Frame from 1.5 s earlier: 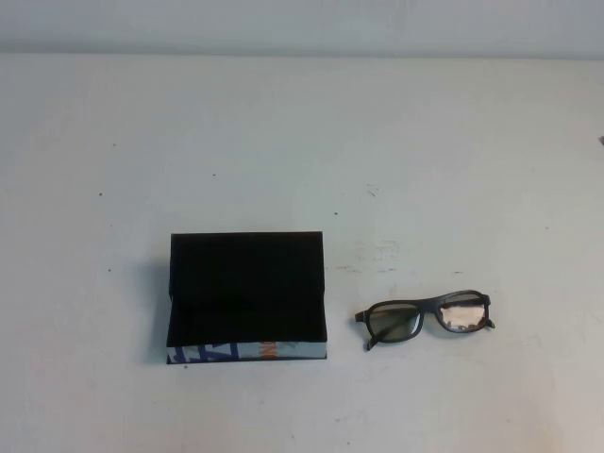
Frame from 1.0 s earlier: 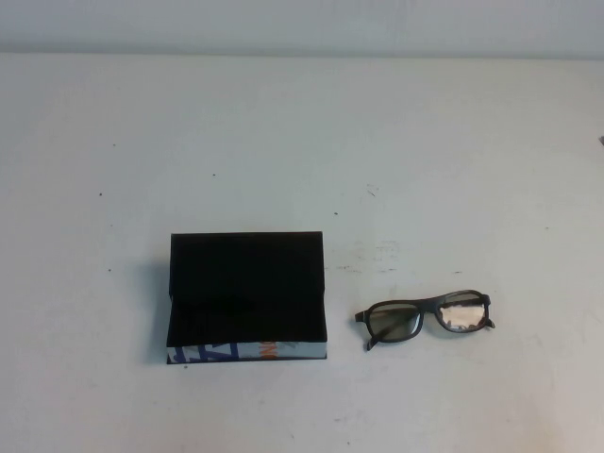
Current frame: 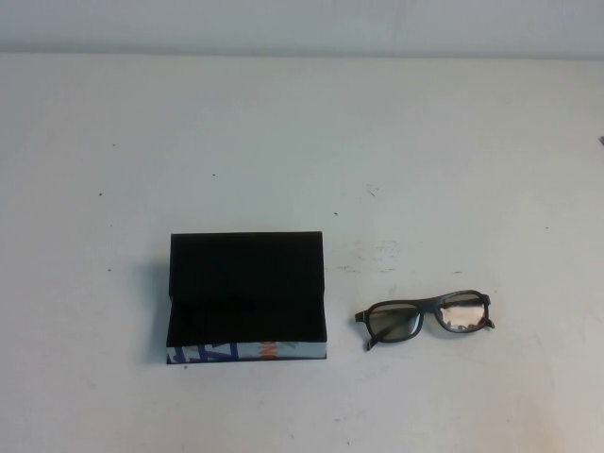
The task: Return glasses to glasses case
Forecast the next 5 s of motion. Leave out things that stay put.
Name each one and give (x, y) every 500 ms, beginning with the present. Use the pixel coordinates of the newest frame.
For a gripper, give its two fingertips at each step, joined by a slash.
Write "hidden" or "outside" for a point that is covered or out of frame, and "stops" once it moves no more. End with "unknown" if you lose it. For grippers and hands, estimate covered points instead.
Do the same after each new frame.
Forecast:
black-framed glasses: (425, 317) (425, 317) (425, 317) (425, 317) (425, 317) (426, 323) (428, 327) (428, 327) (428, 327) (429, 328) (433, 329)
robot's right gripper: outside outside outside (586, 395)/(586, 395) (506, 339)/(506, 339) (441, 332)/(441, 318) (433, 320)/(425, 287) (435, 326)/(427, 295) (434, 325)/(426, 293) (435, 328)/(425, 299) (437, 329)/(431, 313)

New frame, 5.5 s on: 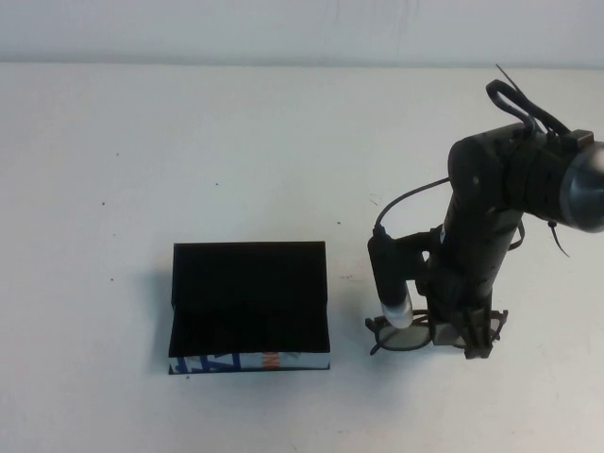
black-framed glasses: (436, 330) (343, 306) (251, 318) (249, 324) (248, 326) (249, 328) (251, 328) (253, 331) (251, 325) stops
robot's right gripper: (440, 334)/(438, 328) (349, 316)/(348, 309) (251, 323)/(250, 317) (250, 330)/(249, 324) (248, 334)/(247, 327) (253, 332)/(252, 326) (257, 335)/(256, 323) (258, 335)/(255, 312) (255, 276)/(260, 254) (317, 249)/(317, 248) (331, 254)/(332, 253)

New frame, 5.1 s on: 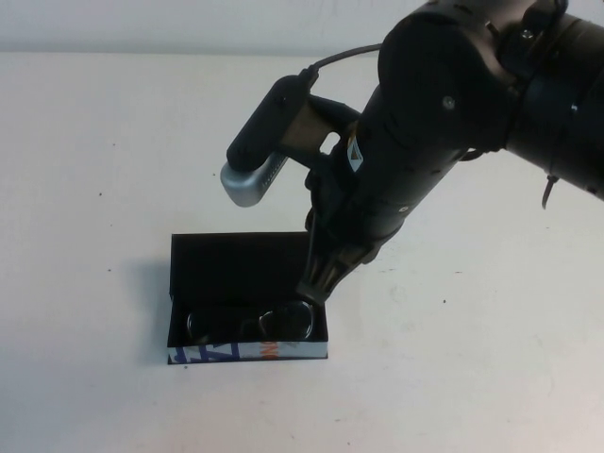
black glasses case with patterned side: (247, 297) (247, 297) (247, 297) (247, 297) (250, 302) (250, 302) (250, 302) (250, 303) (248, 306) (245, 310) (243, 327)
robot's left gripper: outside outside (84, 397)/(84, 397) (201, 368)/(201, 368) (232, 367)/(232, 367) (236, 370)/(236, 370) stops
robot's right gripper: (329, 251)/(329, 251) (309, 245)/(309, 245) (308, 259)/(308, 259) (312, 224)/(312, 223) (288, 204)/(288, 204) (275, 198)/(276, 198) (257, 208)/(257, 208) (255, 230)/(256, 230) (252, 230)/(252, 230) (240, 245)/(241, 245) (268, 335)/(268, 335)

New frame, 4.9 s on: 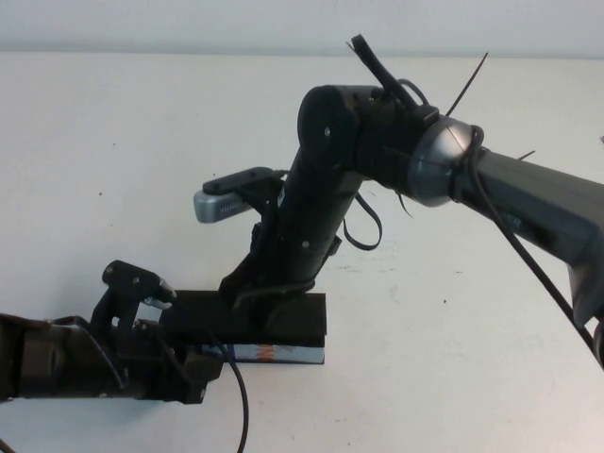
robot's left gripper: (240, 370)/(240, 370) (239, 379)/(239, 379) (257, 328)/(257, 328) (73, 218)/(73, 218) outside outside outside outside outside outside outside
robot's right gripper: (259, 320)/(259, 320) (272, 333)/(272, 333) (298, 227)/(298, 227) (512, 329)/(512, 329) (560, 425)/(561, 425) (544, 359)/(544, 359) (535, 391)/(535, 391) outside outside stops

